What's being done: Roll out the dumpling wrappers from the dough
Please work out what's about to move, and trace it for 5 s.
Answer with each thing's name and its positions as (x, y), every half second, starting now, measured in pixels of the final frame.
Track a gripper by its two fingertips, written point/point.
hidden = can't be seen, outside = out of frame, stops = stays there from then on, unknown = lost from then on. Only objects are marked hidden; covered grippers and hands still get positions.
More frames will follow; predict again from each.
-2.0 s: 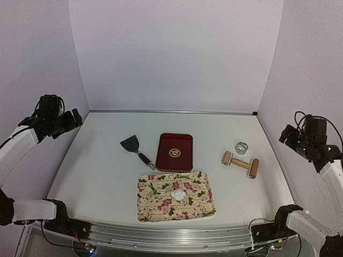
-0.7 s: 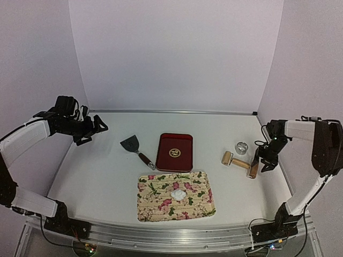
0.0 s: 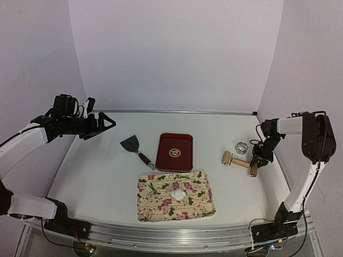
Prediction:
wooden double-ended dough roller: (240, 164) (242, 148) (244, 132) (265, 129) (244, 125) (216, 118) (216, 115) (217, 115) (216, 119) (211, 134) (204, 150)
left gripper: (116, 124)/(111, 121) (155, 134)/(149, 126) (194, 144)/(186, 131) (219, 139)/(209, 123) (219, 137)/(208, 119) (221, 134)/(210, 116) (222, 133)/(215, 119) (223, 130)/(215, 119) (222, 130)/(217, 125) (213, 145)/(209, 140) (201, 160)/(198, 155)
right gripper: (251, 164)/(258, 168) (253, 142)/(260, 148) (255, 121)/(262, 129) (255, 107)/(262, 118) (230, 104)/(239, 113) (214, 99)/(223, 109) (212, 95)/(221, 104) (212, 94)/(221, 103) (212, 99)/(222, 108) (211, 116)/(221, 124) (208, 137)/(220, 144)

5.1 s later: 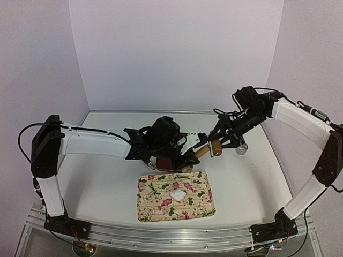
wooden double-ended dough roller: (203, 153) (203, 155) (204, 156) (214, 157) (209, 172) (185, 174) (186, 175) (186, 179) (186, 182) (184, 181) (177, 179)
white dough: (178, 195) (178, 195) (178, 195) (178, 195) (178, 195) (178, 195) (178, 195) (178, 195) (176, 197) (174, 197) (171, 195)
left gripper: (200, 162)/(197, 157) (200, 163)/(197, 158) (202, 162)/(198, 157) (176, 167)/(171, 161) (141, 182)/(137, 178) (143, 182)/(140, 177) (144, 183)/(141, 177) (141, 187)/(141, 181) (141, 186)/(141, 181) stops
right gripper: (207, 139)/(220, 147) (203, 148)/(219, 150) (202, 151)/(218, 152) (213, 151)/(228, 153) (207, 166)/(222, 167) (183, 168)/(196, 169) (184, 168)/(196, 169) (183, 173)/(195, 172) (183, 175)/(196, 174) (180, 175)/(193, 175) (173, 173)/(187, 173)

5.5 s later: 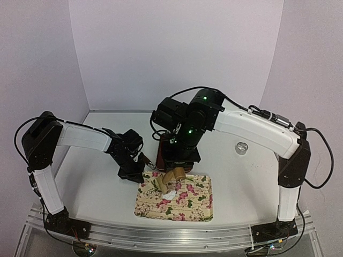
wooden double-ended dough roller: (170, 177) (170, 180) (170, 182) (170, 184) (171, 185) (172, 186) (172, 187) (170, 189) (167, 190) (166, 183) (171, 171)
floral tray: (174, 197) (174, 197) (174, 197) (174, 196) (174, 196) (174, 196) (174, 196) (174, 196) (174, 193) (175, 190) (175, 190)
white dough: (169, 194) (169, 194) (169, 194) (169, 194) (169, 195) (170, 195) (170, 195) (169, 195) (169, 194) (171, 189) (171, 187)
left gripper: (143, 183)/(144, 178) (143, 183)/(144, 178) (143, 183)/(144, 178) (143, 183)/(144, 178) (143, 183)/(144, 178) (143, 183)/(144, 178) (143, 183)/(144, 178) (143, 182)/(143, 177) (143, 181)/(143, 176) (144, 176)/(145, 171) (146, 173)/(147, 169)
right gripper: (167, 171)/(181, 172) (166, 173)/(180, 174) (166, 176)/(179, 176) (166, 177)/(179, 178) (167, 179)/(180, 179) (168, 180)/(181, 180) (168, 181)/(181, 182) (166, 183)/(180, 184) (163, 184)/(176, 184) (162, 176)/(175, 176) (167, 165)/(181, 165)

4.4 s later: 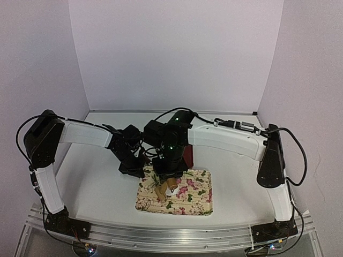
wooden double-ended dough roller: (166, 187) (169, 171) (177, 173) (176, 176) (177, 179) (181, 180) (185, 179) (185, 180) (184, 180) (179, 182) (175, 182)
white dough: (171, 190) (171, 187) (171, 187) (173, 186) (176, 187) (179, 187) stops
right gripper: (161, 181)/(174, 180) (165, 165)/(179, 165) (173, 166)/(185, 166) (171, 170)/(184, 170) (174, 173)/(186, 173) (178, 174)/(191, 174) (182, 173)/(196, 174) (183, 175)/(197, 175) (180, 174)/(194, 173) (176, 176)/(189, 174) (171, 177)/(185, 174)

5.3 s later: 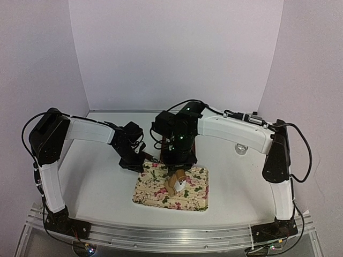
wooden double-ended dough roller: (175, 181) (180, 178) (185, 175) (184, 173) (182, 173) (180, 178) (183, 181) (190, 183) (193, 184) (192, 185) (189, 184)
white dough: (177, 185) (176, 187) (174, 189) (174, 188) (174, 187) (176, 186) (180, 187) (185, 188) stops
right gripper: (170, 175)/(183, 173) (175, 171)/(187, 170) (179, 168)/(192, 168) (179, 167)/(192, 166) (178, 167)/(191, 166) (175, 172)/(188, 171) (179, 176)/(192, 175) (187, 177)/(200, 176) (191, 179)/(204, 178) (190, 179)/(203, 177) (185, 179)/(199, 176)

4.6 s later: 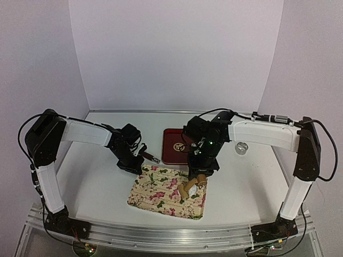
wooden double-ended dough roller: (191, 185) (188, 184) (186, 184) (175, 183) (179, 176) (183, 175) (182, 182) (184, 177) (187, 178) (190, 180) (191, 182)
floral tray: (169, 192) (168, 192) (167, 192) (166, 193) (163, 192) (162, 192) stops
white dough: (188, 190) (186, 190) (185, 190) (182, 189) (179, 188) (178, 188) (181, 189) (181, 190) (180, 190) (182, 189) (185, 187)
left gripper: (141, 174)/(143, 169) (141, 174)/(142, 169) (140, 174)/(141, 169) (139, 174)/(140, 169) (136, 174)/(138, 169) (135, 174)/(136, 169) (134, 174)/(136, 170) (131, 177)/(133, 172) (130, 178)/(134, 177) (133, 176)/(137, 175) (136, 172)/(140, 171)
right gripper: (189, 179)/(203, 177) (185, 179)/(198, 176) (181, 179)/(194, 176) (170, 177)/(183, 175) (174, 170)/(188, 169) (178, 169)/(191, 169) (177, 176)/(189, 176) (179, 171)/(191, 171) (182, 172)/(195, 172) (184, 174)/(197, 174) (186, 176)/(198, 176)

